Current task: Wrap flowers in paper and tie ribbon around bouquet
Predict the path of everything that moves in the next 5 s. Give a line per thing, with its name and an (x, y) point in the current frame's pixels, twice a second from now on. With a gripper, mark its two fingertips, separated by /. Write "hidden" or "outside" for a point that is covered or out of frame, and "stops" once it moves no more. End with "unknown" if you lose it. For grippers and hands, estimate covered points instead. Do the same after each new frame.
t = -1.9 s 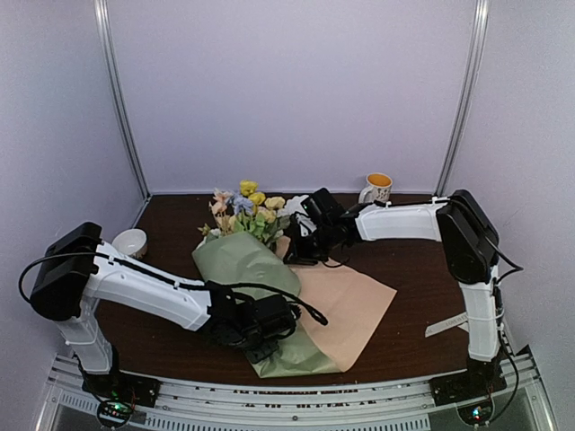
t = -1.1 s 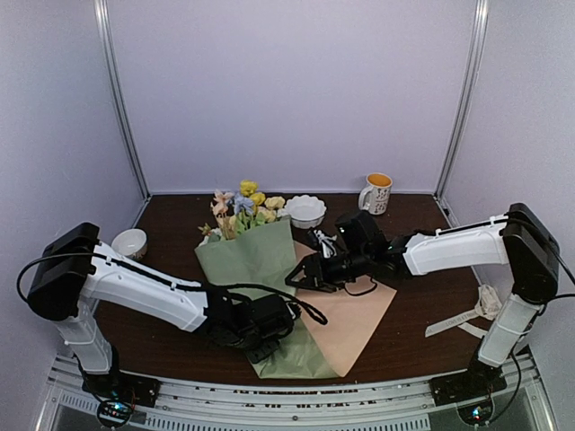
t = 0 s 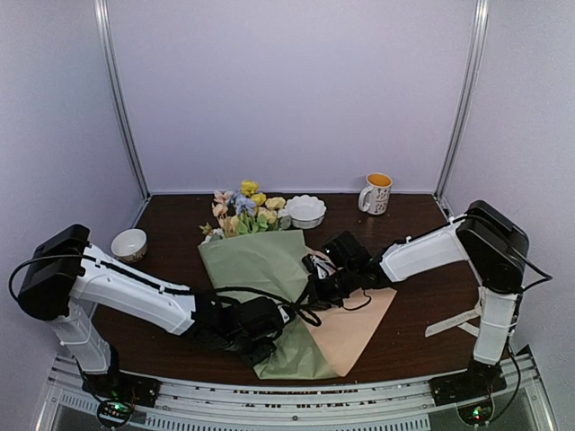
robot's left gripper: (259, 339)/(270, 354) (252, 355)/(260, 369) (227, 288)/(238, 296) (222, 297)/(231, 301) (203, 291)/(213, 293) (204, 259)/(212, 260) (209, 272)/(217, 274) (179, 263)/(188, 264) (231, 262)/(242, 267) (261, 289)/(271, 296) (262, 289)/(273, 295)
robot's right gripper: (298, 305)/(298, 305) (299, 304)/(299, 304) (298, 304)/(298, 304) (298, 304)/(298, 304) (300, 307)/(300, 307) (298, 306)/(298, 306) (296, 305)/(296, 305) (296, 306)/(296, 306) (296, 304)/(299, 305) (310, 287)/(319, 286) (377, 241)/(417, 230)

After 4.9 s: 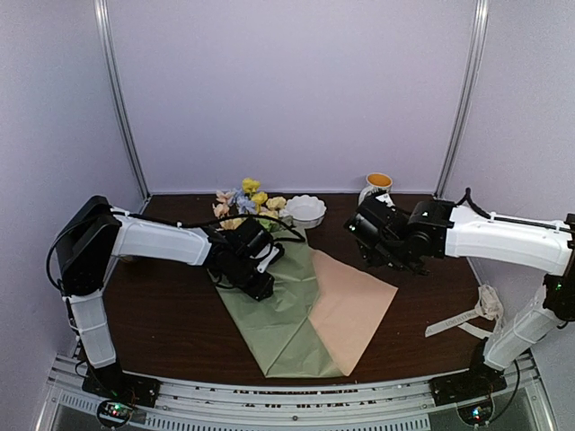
robot's left gripper: (262, 289)/(272, 295) (262, 288)/(273, 294) (261, 288)/(271, 295) (260, 288)/(270, 295) (259, 287)/(269, 295) (255, 287)/(266, 296) (253, 287)/(265, 297) (255, 285)/(268, 297) (255, 287)/(268, 299) (256, 282)/(270, 295) (271, 256)/(285, 271)
robot's right gripper: (370, 245)/(409, 232) (355, 286)/(390, 287) (304, 343)/(338, 356) (318, 356)/(346, 372) (310, 366)/(340, 385) (327, 358)/(348, 370) (328, 360)/(344, 369) (332, 354)/(335, 356) (330, 323)/(369, 331) (385, 282)/(418, 287) (364, 283)/(392, 288)

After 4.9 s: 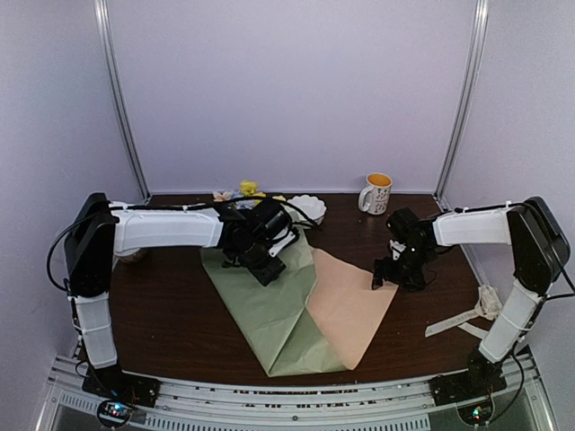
green and peach wrapping paper: (296, 300) (295, 300) (289, 300) (277, 300) (275, 300) (274, 301) (271, 300) (269, 299) stops
robot's left gripper: (263, 263)/(277, 278) (274, 272)/(286, 287) (277, 276)/(289, 291) (281, 278)/(294, 289) (277, 278)/(290, 286) (274, 261)/(287, 268) (239, 267)/(253, 273) (242, 270)/(256, 277) (243, 269)/(257, 275) (238, 260)/(249, 268) (250, 258)/(263, 264)
robot's right gripper: (372, 288)/(401, 291) (350, 278)/(373, 288) (346, 279)/(346, 279) (302, 263)/(302, 263) (289, 269)/(289, 269) (295, 288)/(295, 288) (289, 279)/(289, 279) (254, 251)/(254, 251) (254, 269)/(254, 269) (256, 276)/(256, 276) (260, 280)/(260, 280)

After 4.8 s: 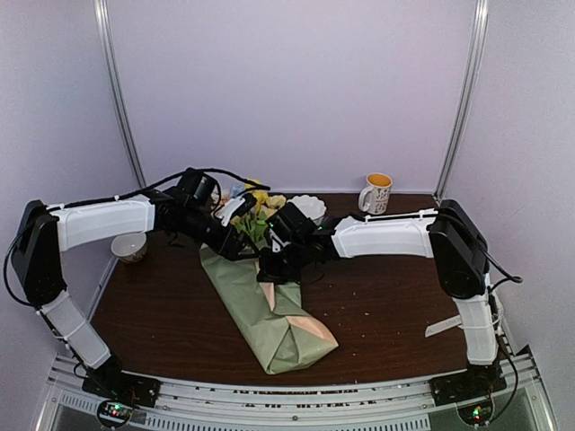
green and peach wrapping paper: (267, 301) (267, 301) (267, 301) (266, 300) (265, 299) (264, 299) (262, 299) (265, 293) (270, 286) (267, 286) (264, 287)
robot's left gripper: (247, 247)/(260, 255) (255, 253)/(268, 256) (262, 256)/(262, 256) (257, 259)/(257, 259) (256, 260)/(256, 260) (255, 261)/(255, 261) (253, 260)/(253, 260) (246, 256)/(254, 258) (236, 228)/(253, 232) (248, 283)/(266, 289) (255, 281)/(273, 288)
robot's right gripper: (258, 280)/(258, 280) (257, 281)/(257, 281) (250, 279)/(253, 280) (270, 278)/(307, 276) (304, 348)/(338, 349) (302, 354)/(314, 354) (316, 352)/(316, 352) (316, 358)/(316, 358) (317, 351)/(317, 351) (310, 351)/(310, 351) (300, 348)/(300, 348)

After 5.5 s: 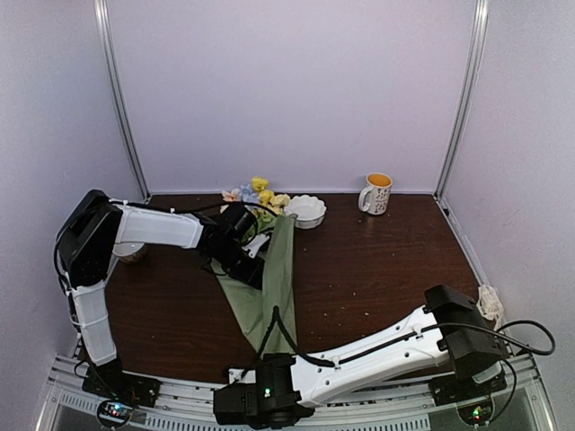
green and peach wrapping paper: (261, 287) (258, 287) (257, 286) (272, 283) (286, 286) (294, 294) (291, 294) (288, 294) (290, 292) stops
robot's left gripper: (256, 280)/(274, 287) (251, 255)/(268, 261) (225, 231)/(239, 236) (258, 280)/(269, 287) (271, 292)/(284, 299) (273, 291)/(287, 297) (270, 288)/(284, 295) (266, 283)/(281, 291) (261, 275)/(276, 284) (260, 279)/(275, 289) (258, 279)/(272, 290)
robot's right gripper: (281, 363)/(281, 363) (278, 375)/(278, 375) (279, 376)/(279, 376) (272, 348)/(272, 348) (283, 340)/(283, 340) (317, 351)/(336, 346) (293, 311)/(323, 303) (282, 353)/(293, 346) (304, 344)/(304, 344) (314, 345)/(314, 345) (299, 317)/(312, 315)

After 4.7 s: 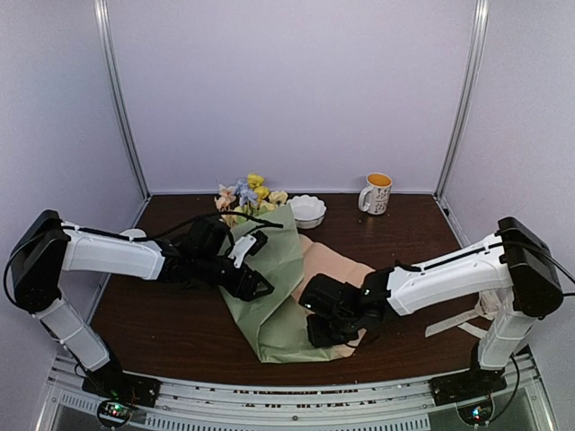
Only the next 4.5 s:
green and peach wrapping paper: (290, 288) (290, 288) (297, 289) (302, 289) (304, 288) (305, 287) (305, 287) (292, 280) (273, 274) (267, 277)
robot's left gripper: (258, 279)/(273, 290) (258, 279)/(272, 290) (269, 288)/(284, 297) (276, 285)/(292, 294) (274, 288)/(291, 297) (274, 288)/(291, 297) (274, 288)/(290, 297) (274, 288)/(290, 297) (276, 287)/(292, 297) (269, 279)/(284, 287)
robot's right gripper: (309, 339)/(320, 338) (297, 328)/(299, 327) (306, 323)/(306, 323) (369, 286)/(397, 293) (363, 319)/(389, 334) (336, 343)/(357, 364) (344, 343)/(348, 347) (331, 321)/(331, 321) (291, 328)/(291, 328) (283, 349)/(283, 349)

